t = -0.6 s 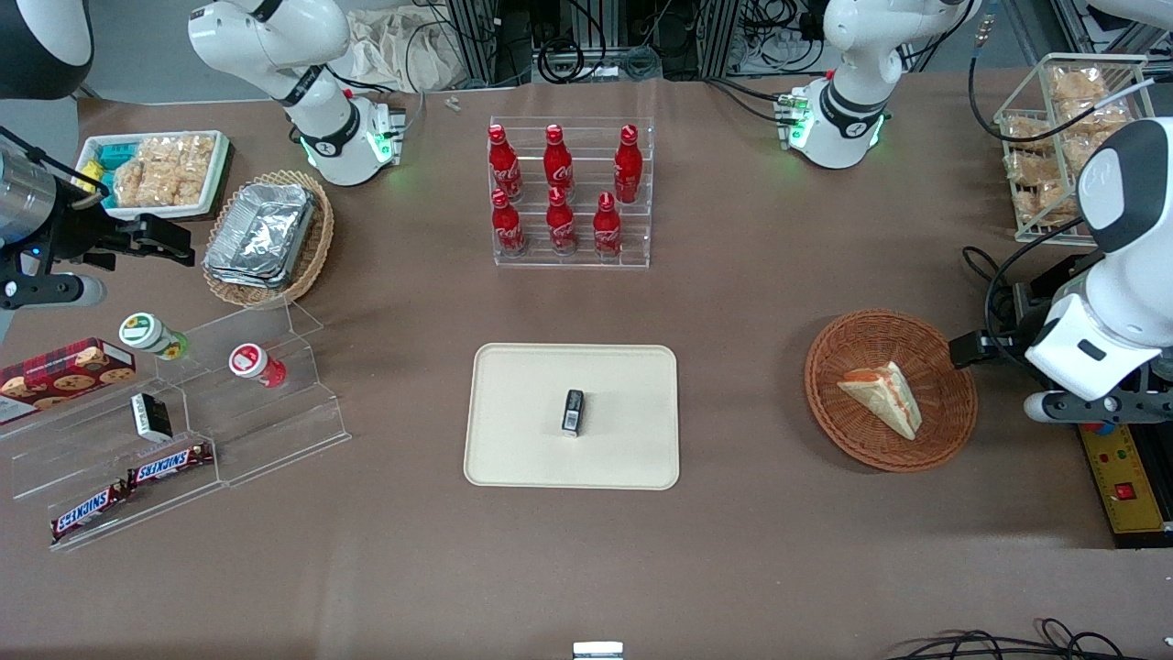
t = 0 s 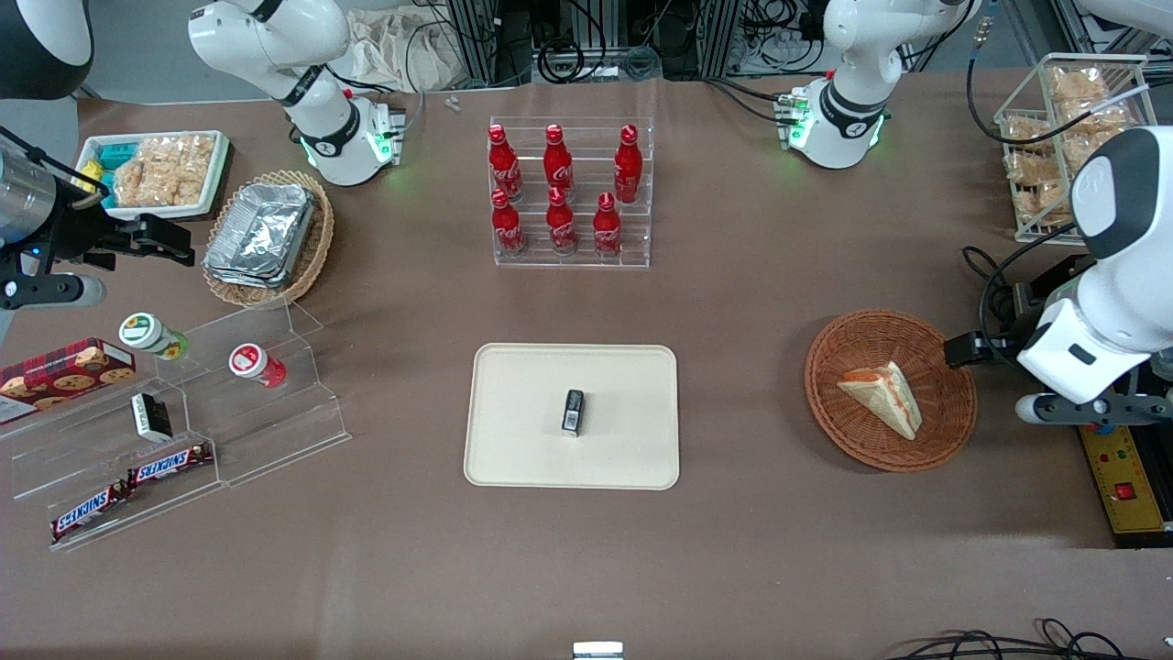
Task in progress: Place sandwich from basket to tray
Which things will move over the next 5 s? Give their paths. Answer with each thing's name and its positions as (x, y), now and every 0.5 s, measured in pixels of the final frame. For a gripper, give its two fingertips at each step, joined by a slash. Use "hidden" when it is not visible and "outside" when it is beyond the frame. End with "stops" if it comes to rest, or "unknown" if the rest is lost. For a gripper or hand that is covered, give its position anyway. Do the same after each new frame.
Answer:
triangular sandwich: (883, 398) (883, 398) (883, 398) (883, 398) (883, 399) (883, 400) (886, 390) (888, 379) (828, 387) (714, 411) (668, 417)
gripper: (952, 374)/(1023, 374) (899, 396)/(956, 386) (872, 408)/(919, 388) (877, 413)/(916, 385) (877, 414)/(910, 384) (884, 408)/(899, 394) (923, 394)/(930, 389) (912, 373)/(921, 369) (816, 372)/(826, 372) (710, 391)/(720, 392) (660, 409)/(669, 411)

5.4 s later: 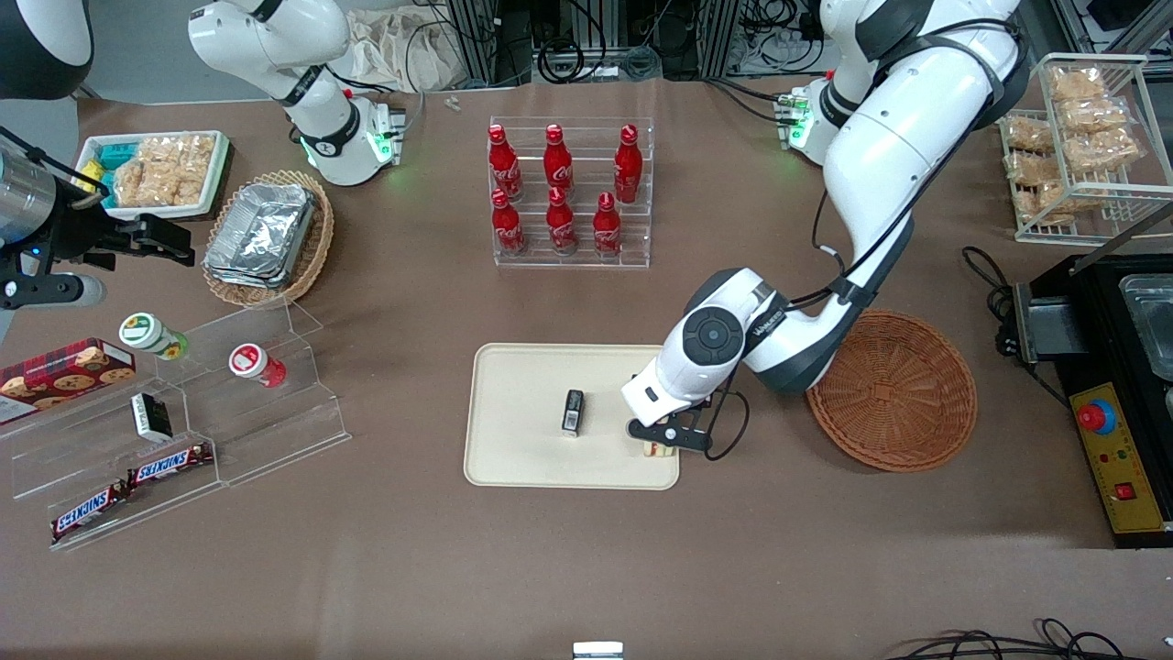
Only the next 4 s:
gripper: (656, 410)/(664, 411) (648, 409)/(668, 411) (633, 409)/(683, 414) (670, 407)/(724, 406) (781, 378)/(843, 383) (881, 372)/(952, 376) (916, 379)/(987, 380) (940, 382)/(1011, 380) (955, 385)/(1025, 380)

